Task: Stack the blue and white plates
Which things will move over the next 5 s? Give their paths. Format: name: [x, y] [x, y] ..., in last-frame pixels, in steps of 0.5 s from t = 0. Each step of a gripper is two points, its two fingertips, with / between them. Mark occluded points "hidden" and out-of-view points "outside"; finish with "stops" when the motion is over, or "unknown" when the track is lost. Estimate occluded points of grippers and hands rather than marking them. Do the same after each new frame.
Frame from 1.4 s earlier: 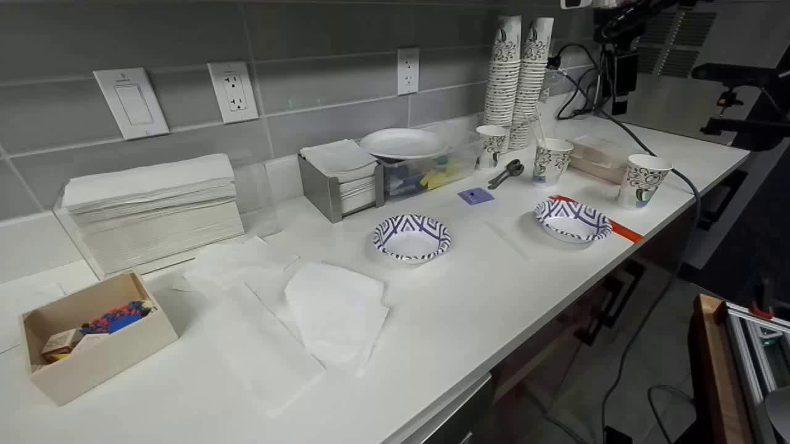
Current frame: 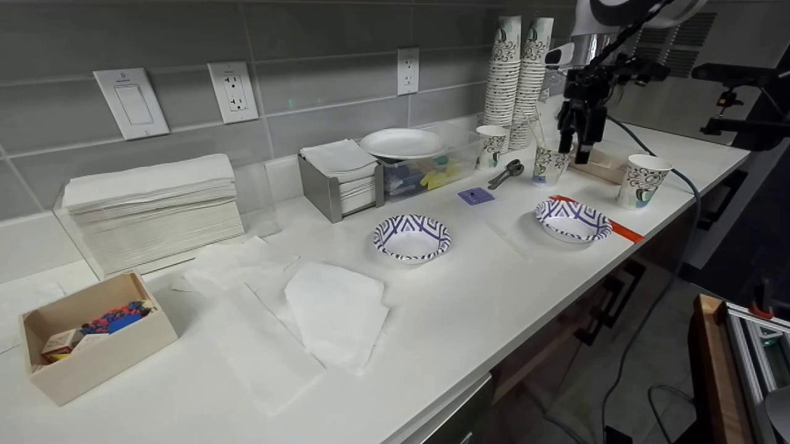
blue and white paper bowl: [573, 222] [572, 222] [572, 223] [571, 223] [567, 221] [570, 207] [522, 196] [491, 194] [450, 205] [422, 216] [410, 226]
gripper: [565, 152]/[582, 163] [551, 181]/[568, 194] [547, 201]/[561, 214] [551, 214]/[556, 218] [553, 213]/[554, 214] [565, 196]/[566, 197] [540, 187]/[540, 187] [491, 198]/[490, 198] [465, 200]/[464, 200] [431, 225]/[430, 226] [428, 225]/[423, 226]

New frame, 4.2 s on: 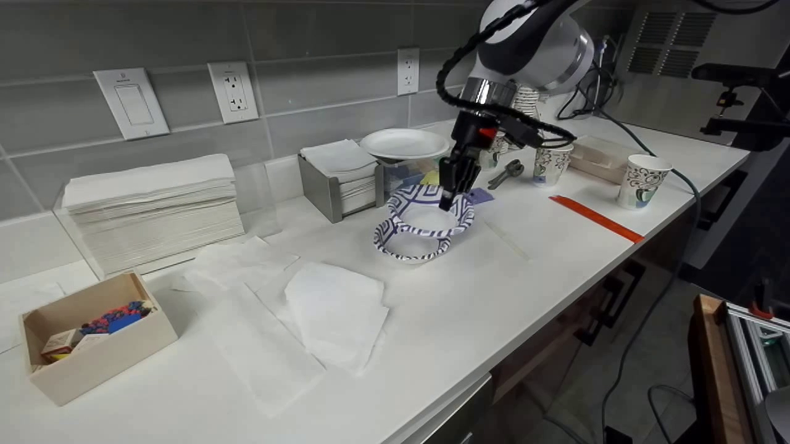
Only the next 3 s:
blue and white paper bowl: [430, 211] [417, 220] [412, 226] [420, 225] stops
gripper: [447, 210]/[445, 210] [427, 227]/[425, 228] [432, 217]/[421, 220] [463, 178]/[442, 186] [492, 155]/[485, 169] [522, 122]/[512, 135] [535, 109]/[520, 122]

